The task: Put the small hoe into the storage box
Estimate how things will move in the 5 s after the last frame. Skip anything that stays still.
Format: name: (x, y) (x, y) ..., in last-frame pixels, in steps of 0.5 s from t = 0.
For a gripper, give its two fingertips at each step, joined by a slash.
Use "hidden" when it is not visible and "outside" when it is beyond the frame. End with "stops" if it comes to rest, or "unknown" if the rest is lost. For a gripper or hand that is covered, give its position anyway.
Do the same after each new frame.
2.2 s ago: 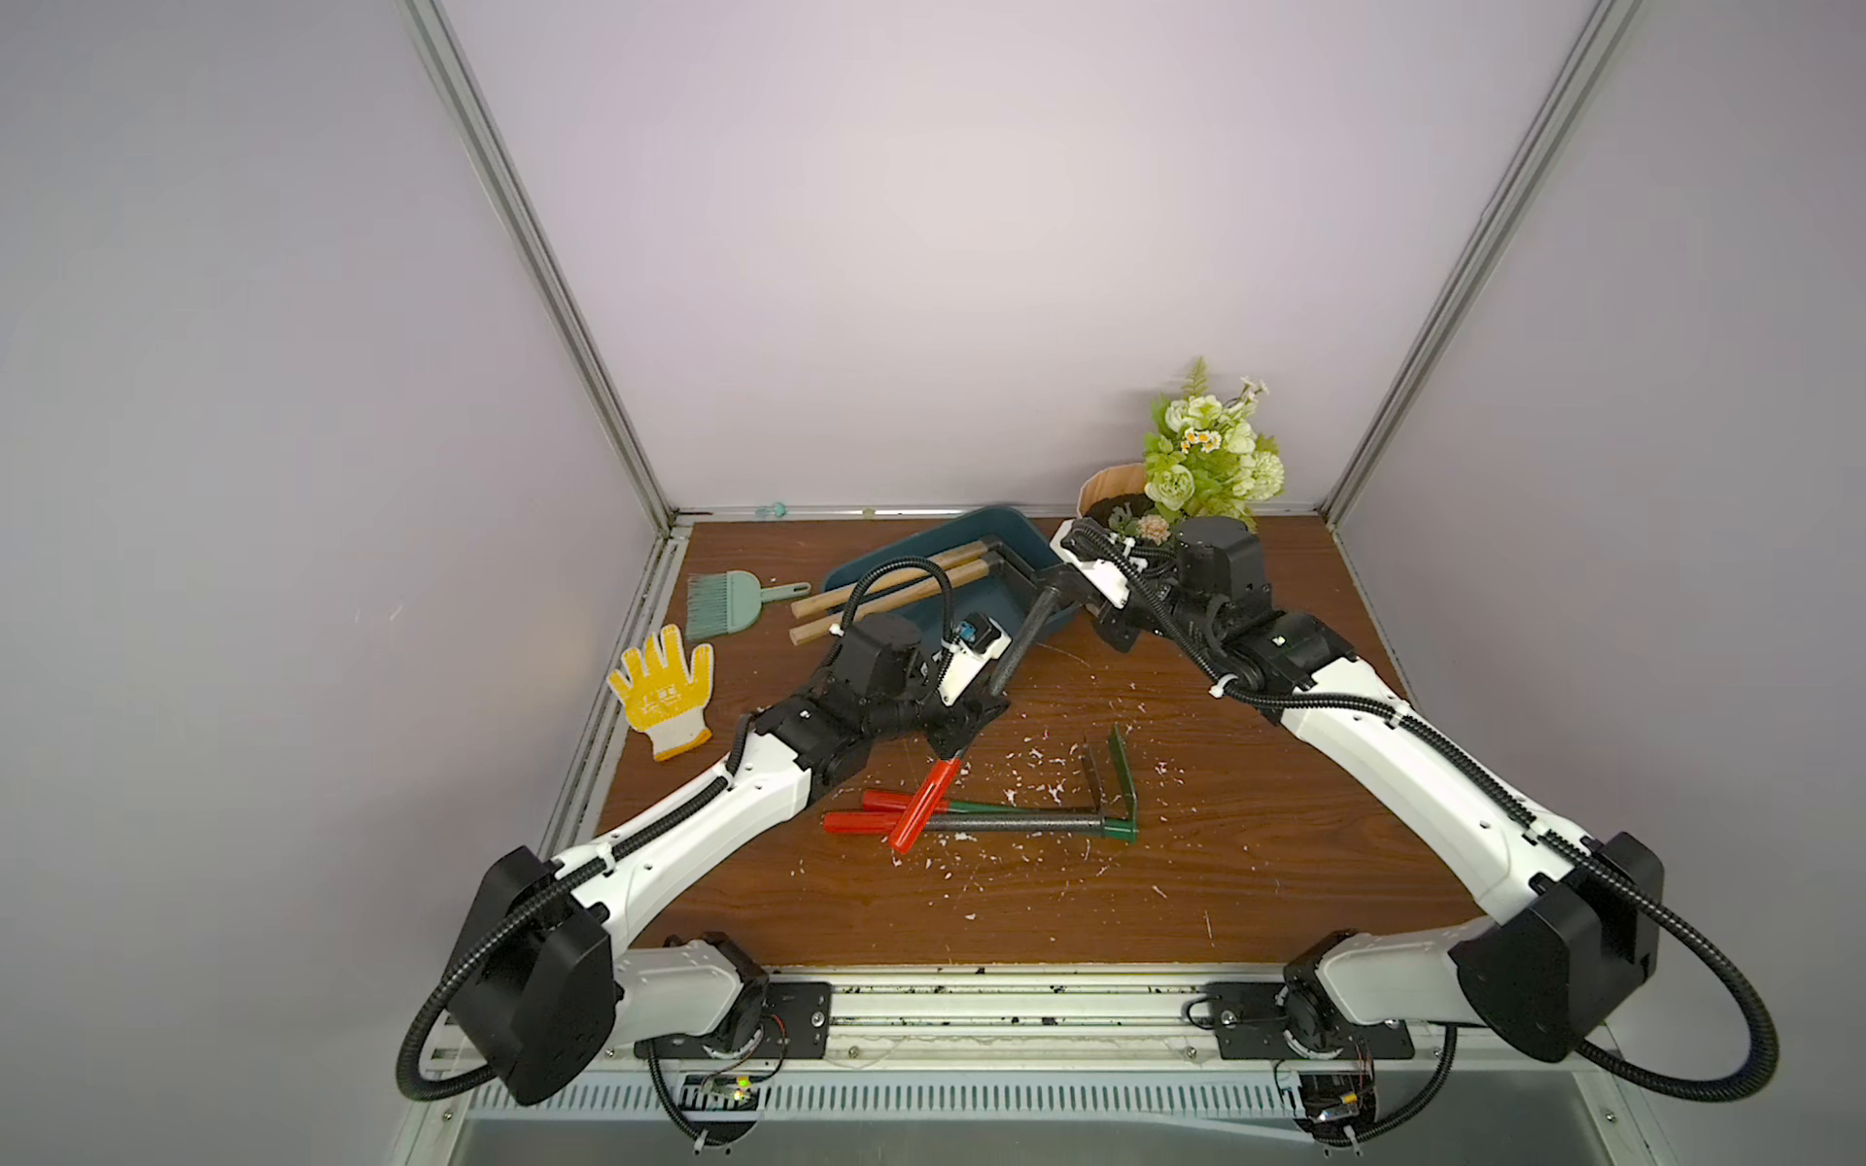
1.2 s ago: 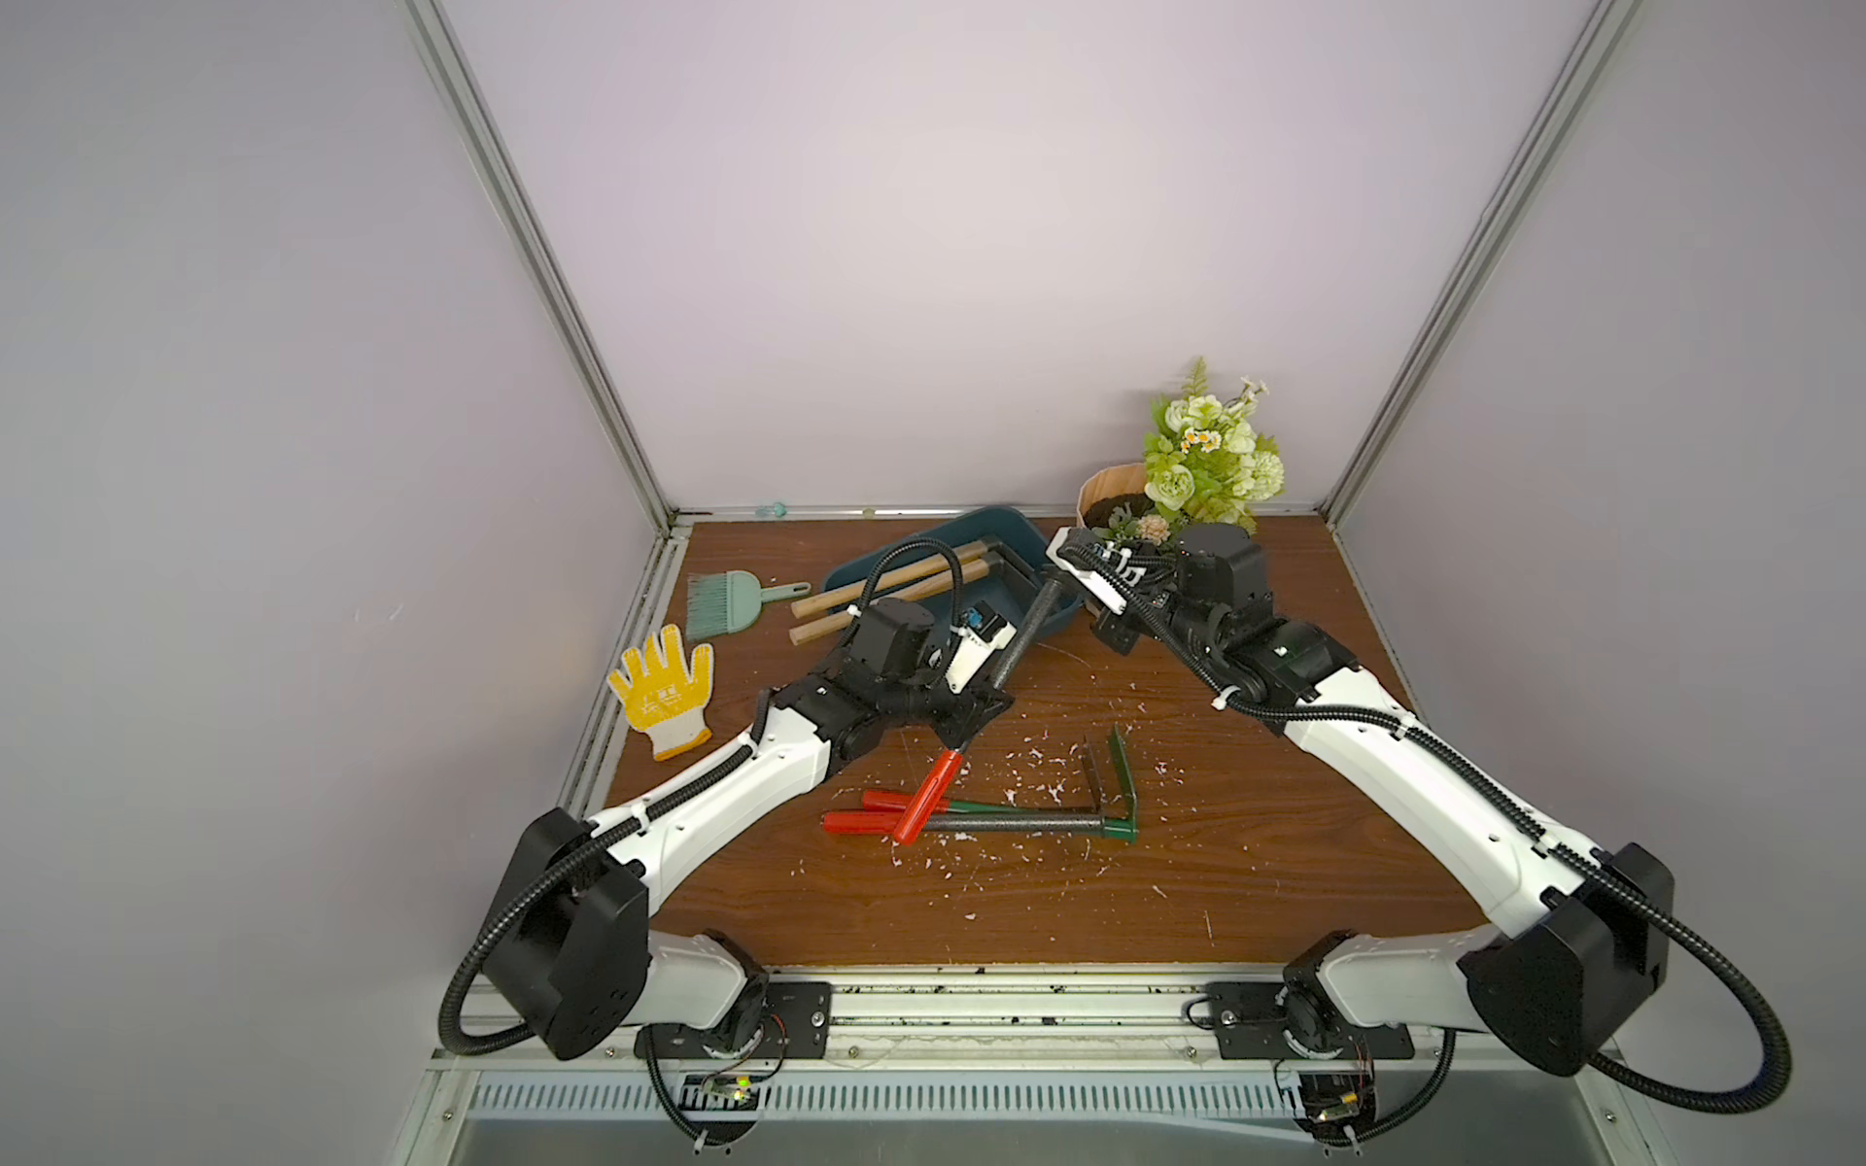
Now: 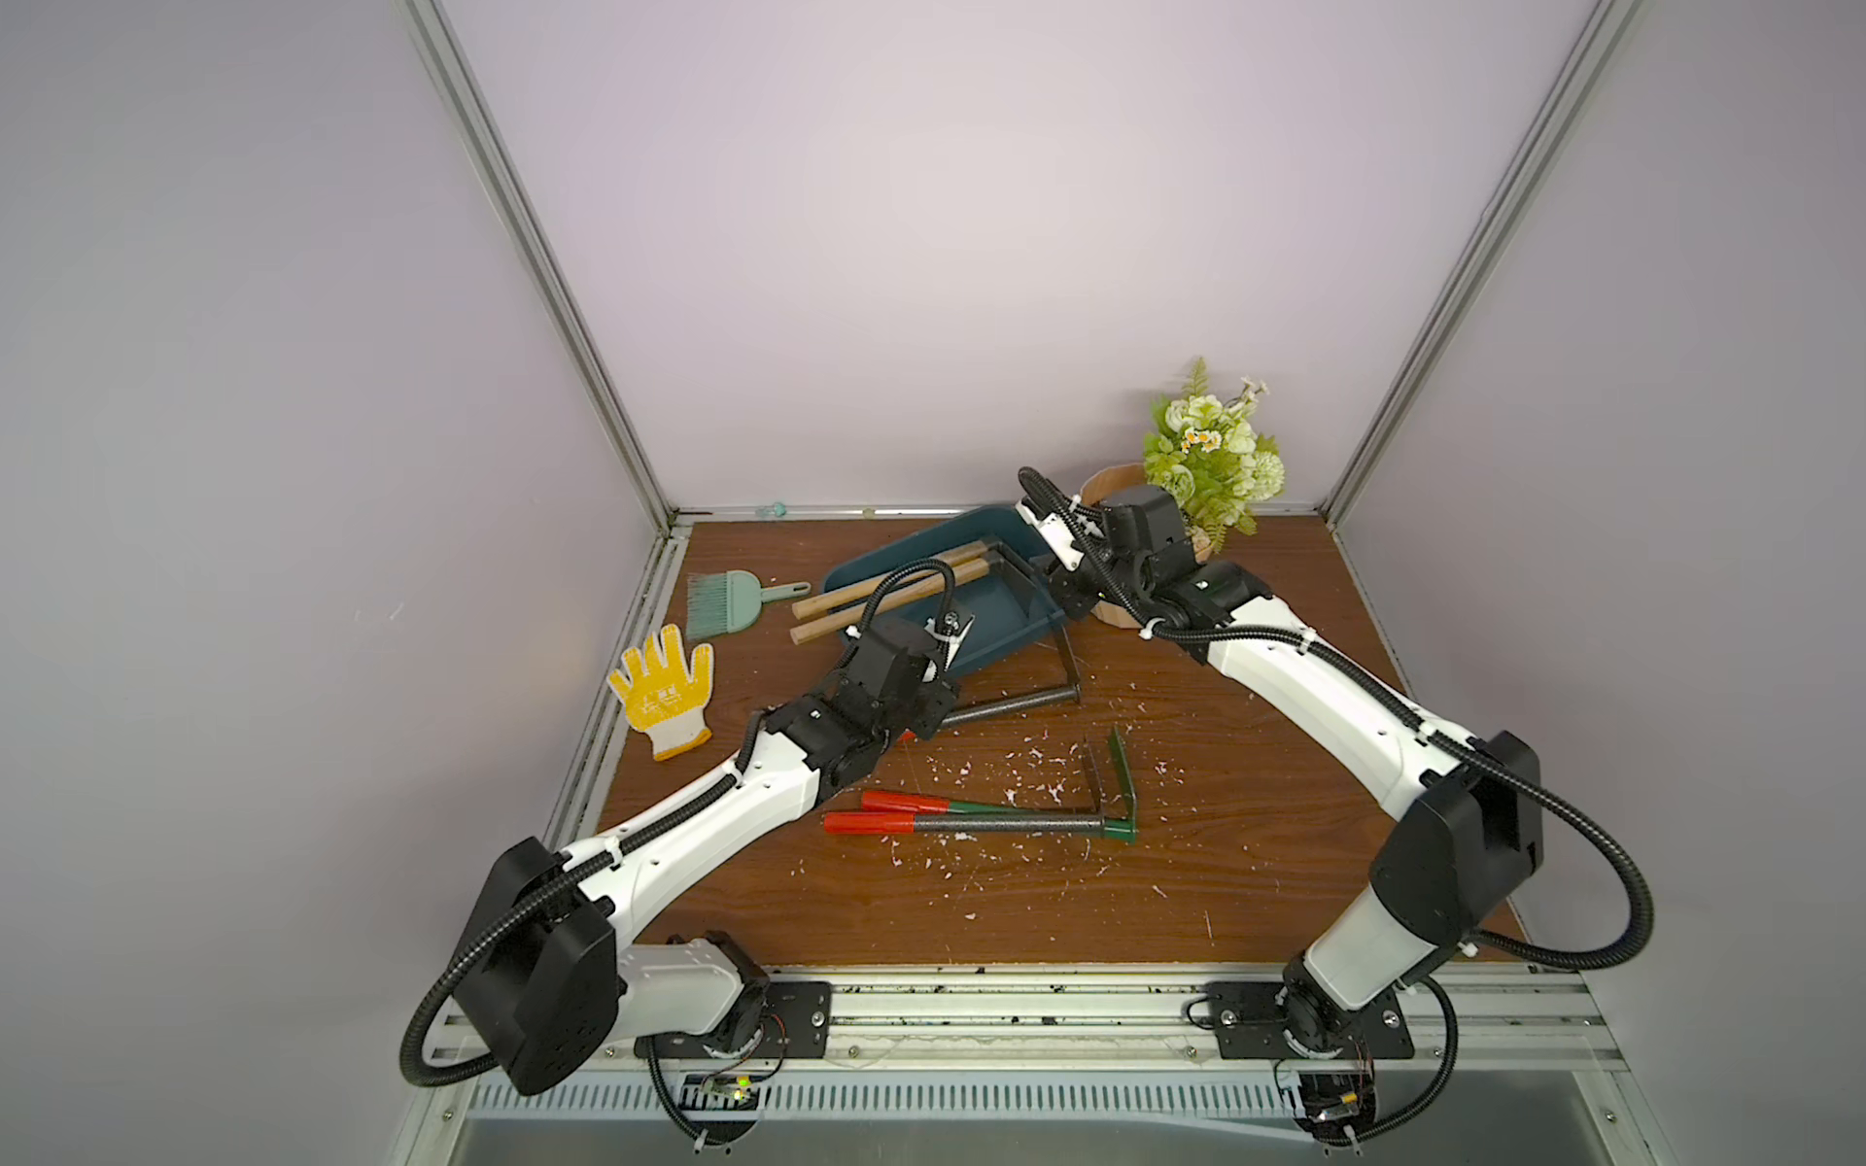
grey hoe with red grip: (951, 711) (951, 711) (951, 711) (951, 711) (987, 728) (978, 697) (986, 702) (991, 697) (991, 688) (951, 670) (936, 665)
left gripper: (927, 703)/(942, 726) (924, 705)/(939, 729) (921, 705)/(936, 729) (921, 705)/(936, 729) (923, 693)/(943, 726) (961, 689)/(981, 711) (984, 695)/(1005, 718) (985, 691)/(1006, 711) (985, 685)/(1006, 705) (942, 665)/(965, 682) (927, 659)/(953, 676)
right gripper: (1050, 603)/(1082, 580) (1064, 647)/(1090, 627) (1066, 655)/(1090, 638) (1064, 662)/(1082, 650) (1073, 657)/(1088, 645) (1088, 617)/(1102, 605) (1093, 612)/(1107, 600) (1099, 612)/(1114, 600) (1108, 615)/(1123, 603) (1088, 603)/(1117, 586) (1038, 528)/(1073, 516)

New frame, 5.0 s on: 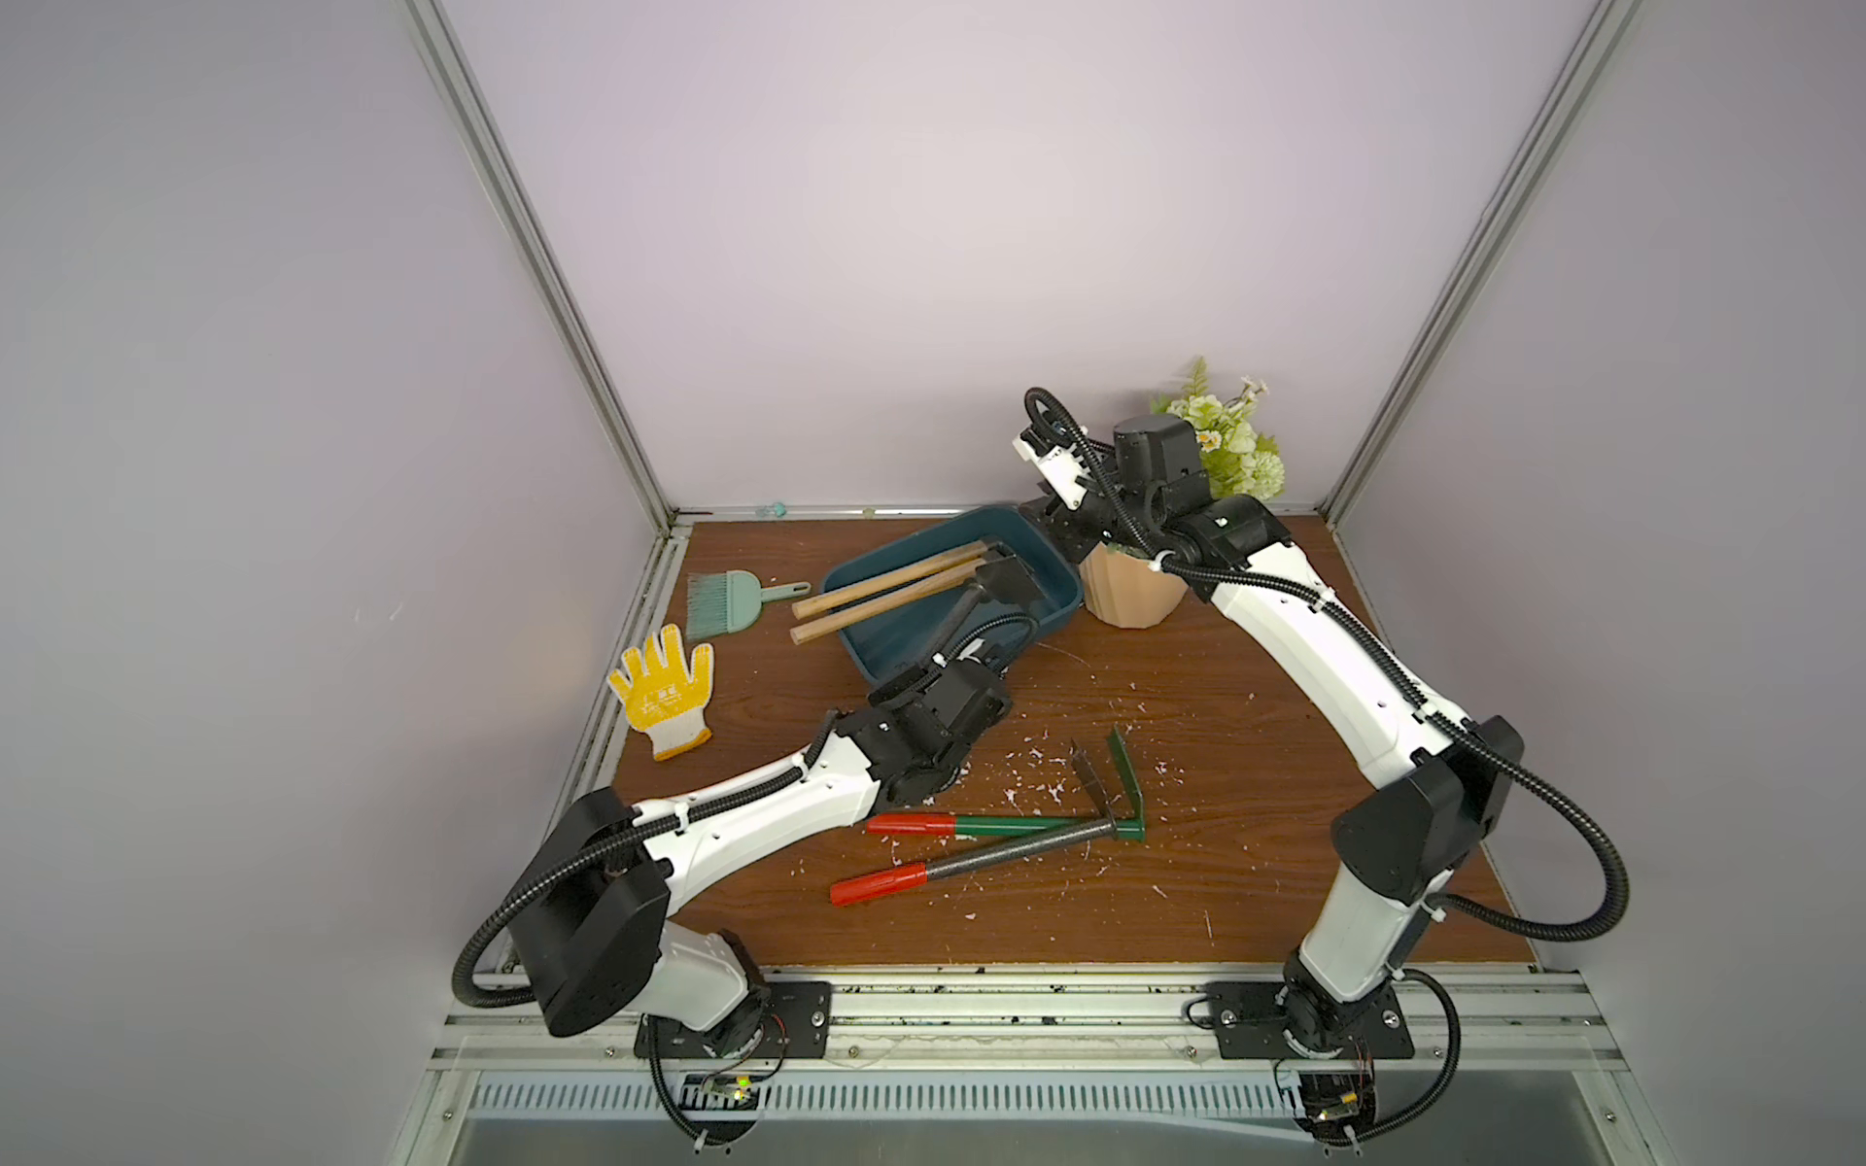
grey hoe with red grip: (936, 665) (936, 665) (936, 665) (936, 665) (936, 665) (934, 661) (920, 637) (913, 609) stops
left gripper: (927, 659)/(953, 676) (927, 659)/(953, 676) (927, 659)/(953, 676) (927, 659)/(953, 676) (927, 659)/(953, 676) (923, 658)/(955, 678) (889, 653)/(965, 688) (871, 656)/(947, 691) stops
right gripper: (1038, 528)/(1073, 516) (1012, 586)/(1050, 568) (1022, 595)/(1058, 578) (1030, 597)/(1053, 582) (1031, 595)/(1048, 583) (1022, 596)/(1039, 585) (1028, 588)/(1045, 576) (1021, 581)/(1035, 570) (1019, 589)/(1034, 577) stops

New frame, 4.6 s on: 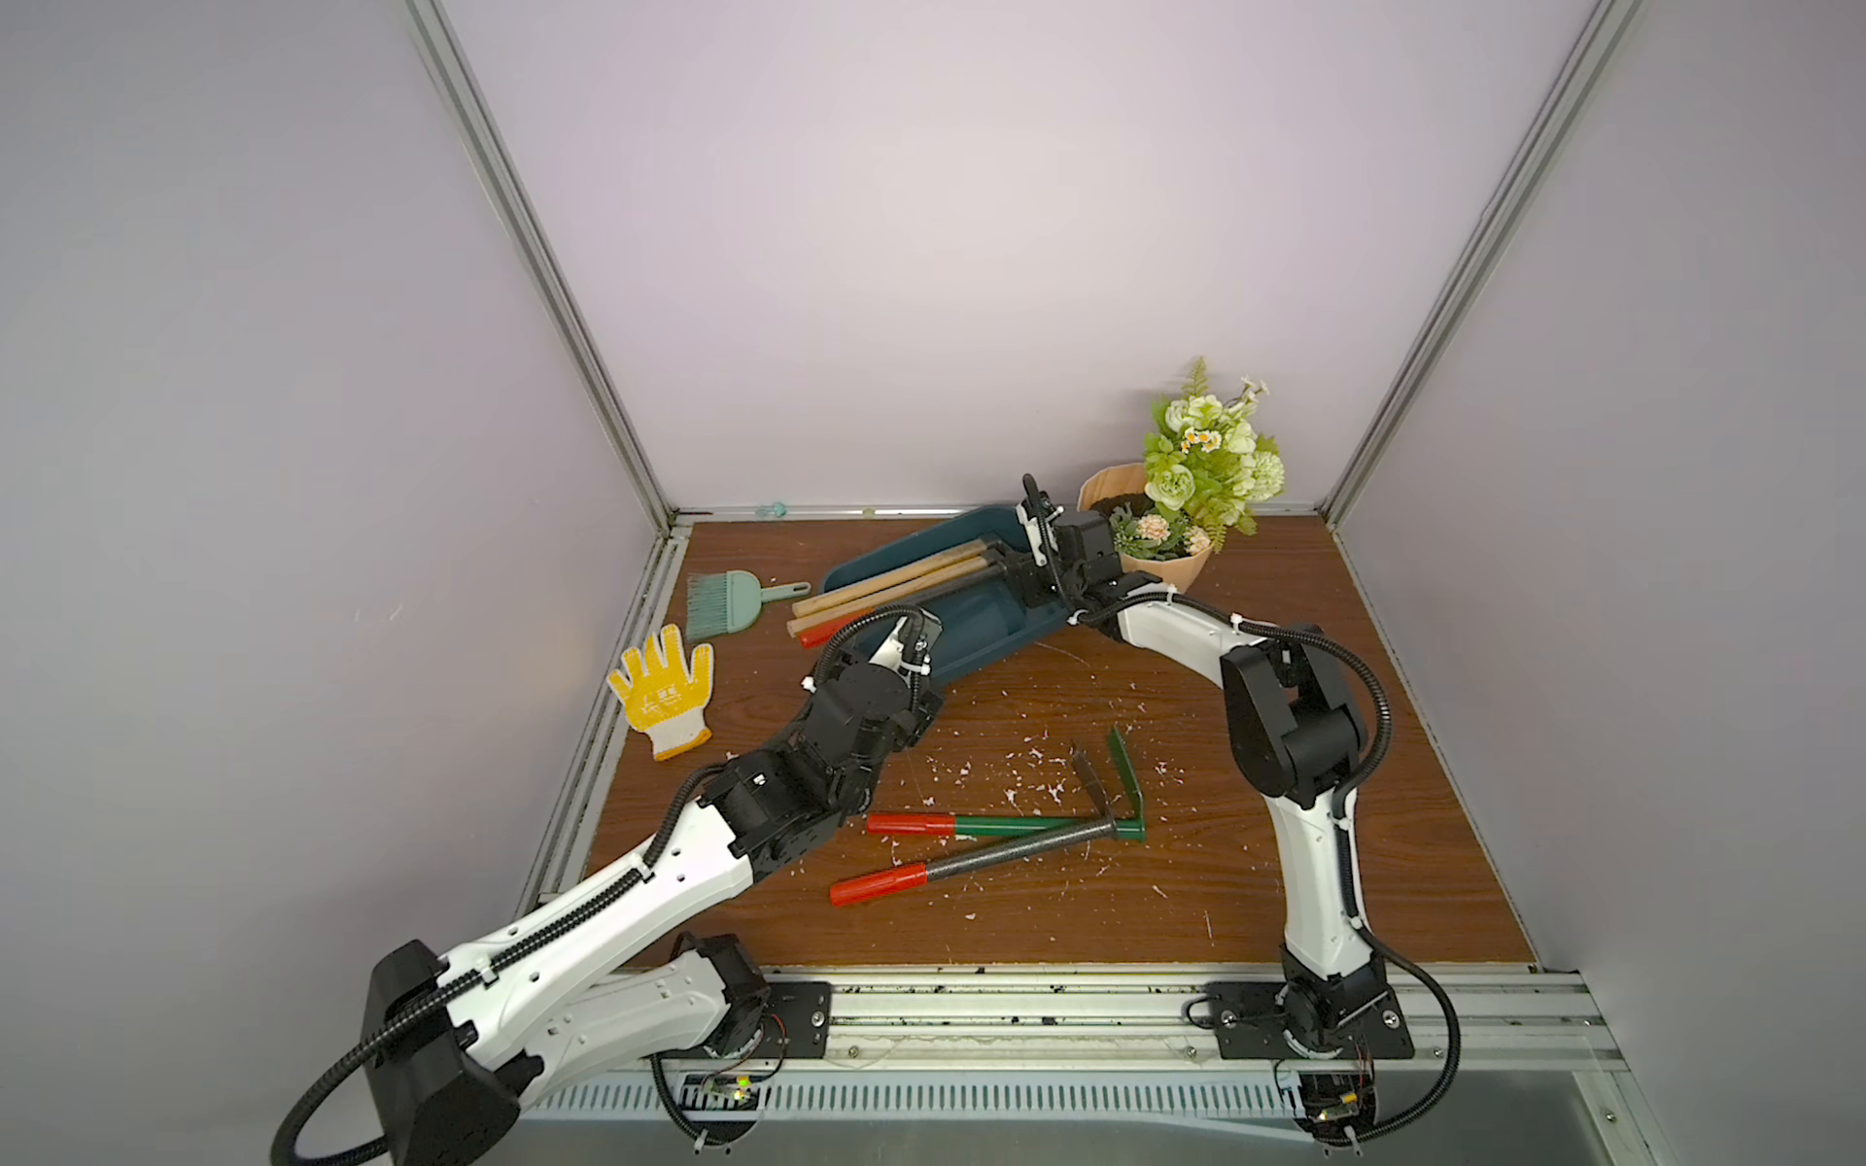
grey hoe with red grip: (980, 851) (980, 851) (980, 851) (980, 851) (980, 851) (981, 851) (988, 852) (966, 786) (938, 704) (922, 643) (926, 650)
left gripper: (866, 662)/(939, 700) (866, 662)/(939, 700) (866, 662)/(939, 700) (871, 665)/(939, 694) (876, 654)/(946, 681) (859, 645)/(926, 666) (853, 652)/(920, 672) (843, 651)/(911, 668) (831, 648)/(901, 663) stops
right gripper: (1006, 586)/(1021, 574) (1006, 589)/(1023, 574) (1025, 589)/(1048, 566) (1054, 651)/(1085, 628) (1064, 742)/(1101, 723) (1075, 774)/(1106, 761) (1081, 778)/(1098, 770) (1053, 706)/(1070, 696) (1021, 626)/(1039, 614) (999, 567)/(1016, 555) (1004, 582)/(1022, 570)

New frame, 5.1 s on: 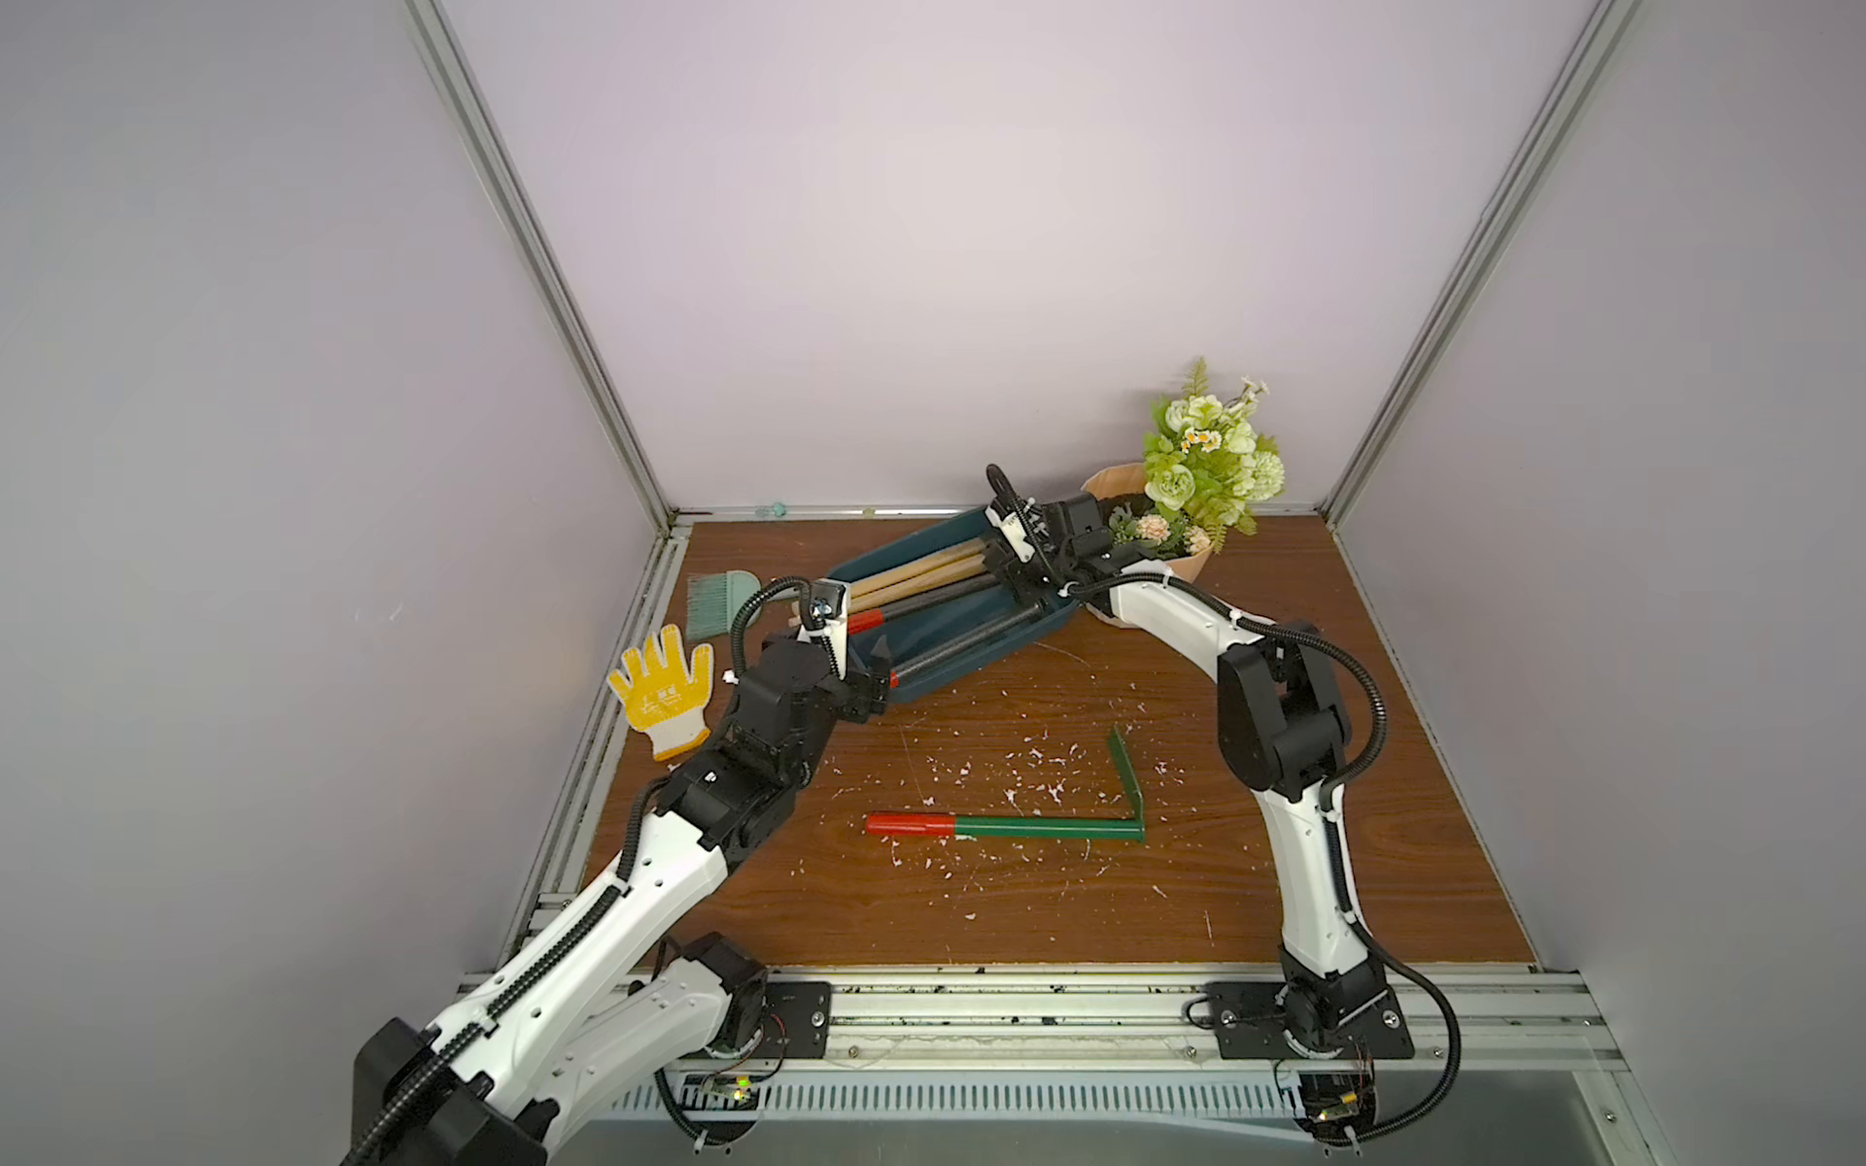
green hoe with red grip: (1015, 816) (1015, 816) (1015, 816) (1015, 816) (1015, 816) (1015, 816) (1015, 816) (1015, 809) (969, 704) (925, 623) (917, 617)
right gripper: (1006, 586)/(1023, 574) (1016, 588)/(1033, 576) (1022, 590)/(1041, 576) (1030, 594)/(1055, 575) (1067, 633)/(1099, 614) (1104, 746)/(1142, 732) (1110, 761)/(1140, 751) (1109, 754)/(1127, 745) (1056, 641)/(1074, 631) (1006, 562)/(1023, 550) (997, 562)/(1015, 550)

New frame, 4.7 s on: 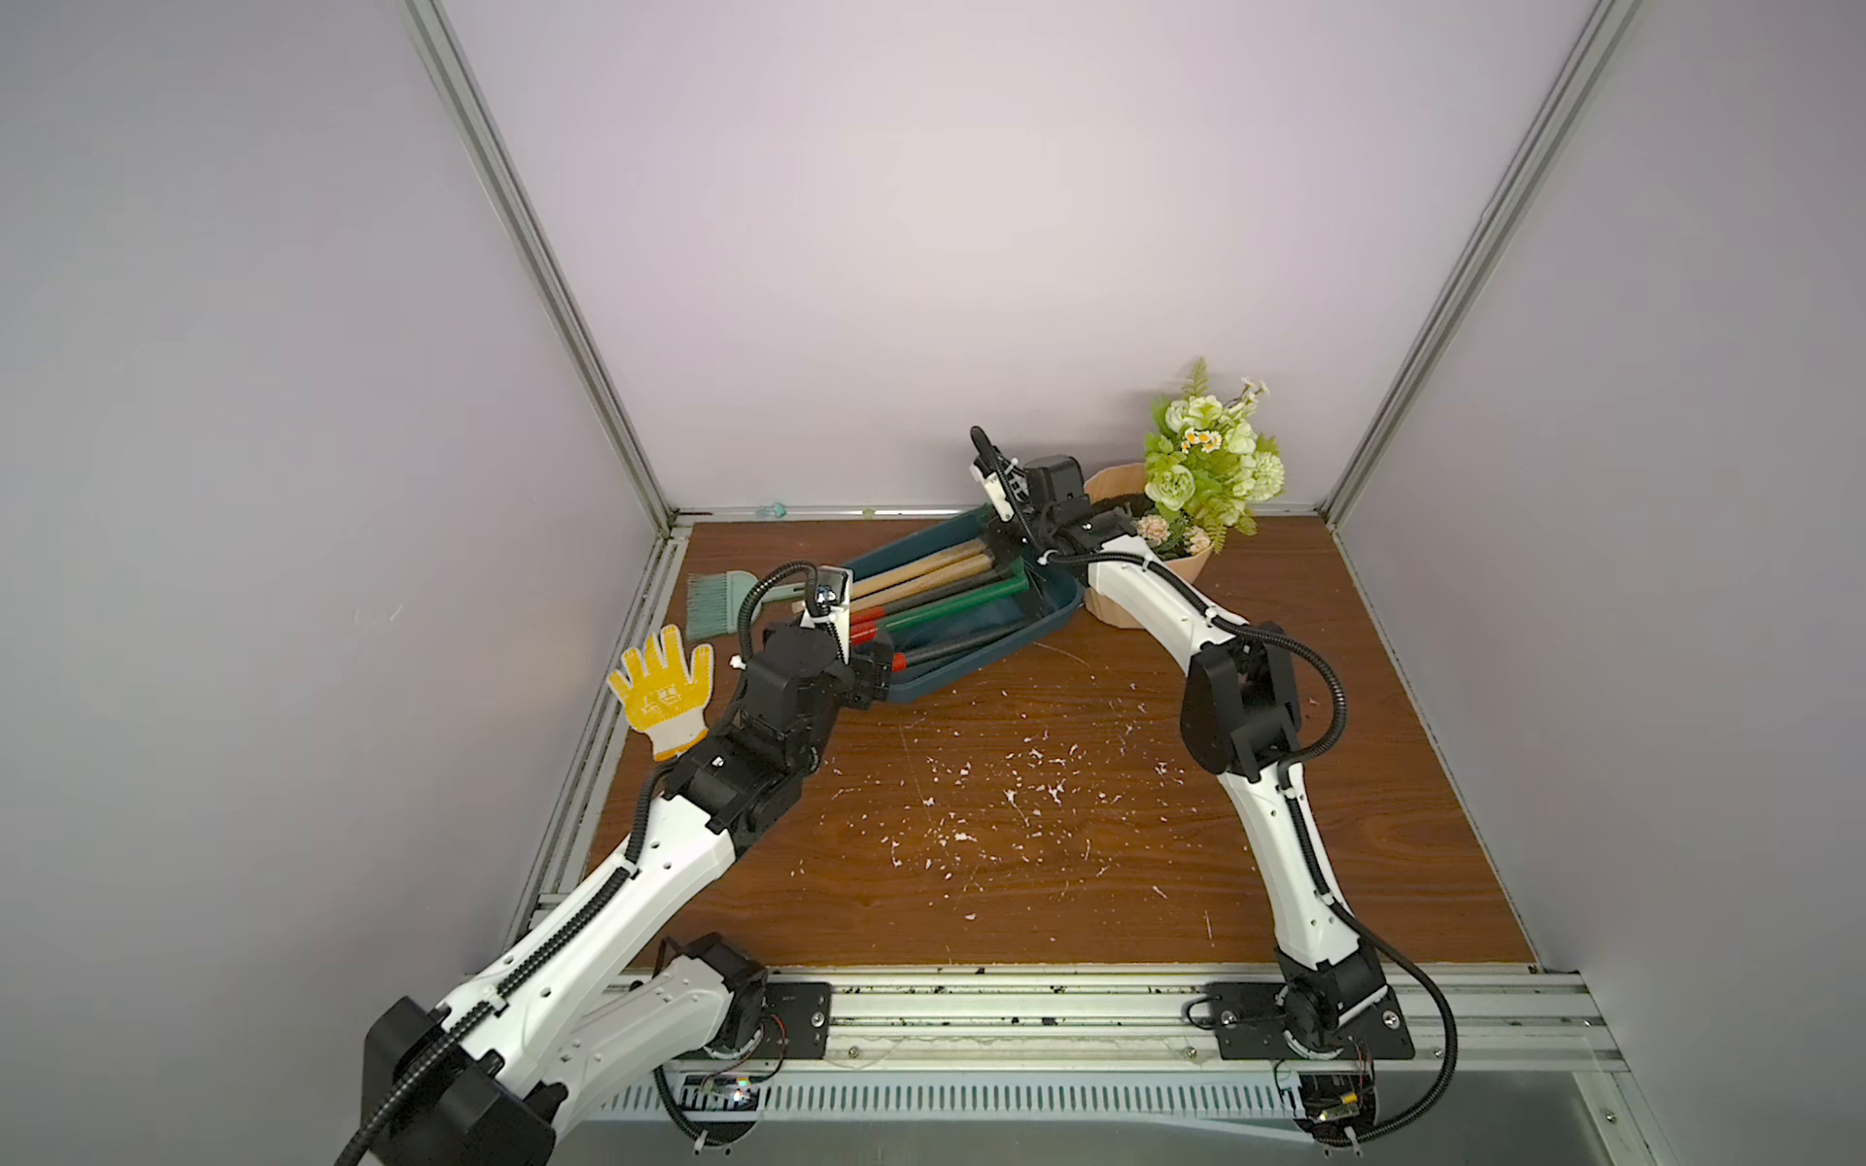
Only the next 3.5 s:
left gripper: (819, 635)/(889, 650) (818, 637)/(888, 652) (816, 638)/(886, 653) (807, 645)/(877, 658) (759, 678)/(829, 684) stops
right gripper: (994, 554)/(1012, 542) (999, 567)/(1017, 555) (1006, 578)/(1026, 564) (1041, 596)/(1076, 576) (1159, 677)/(1220, 670) (1199, 690)/(1270, 687) (1216, 684)/(1286, 686) (1219, 677)/(1289, 680)

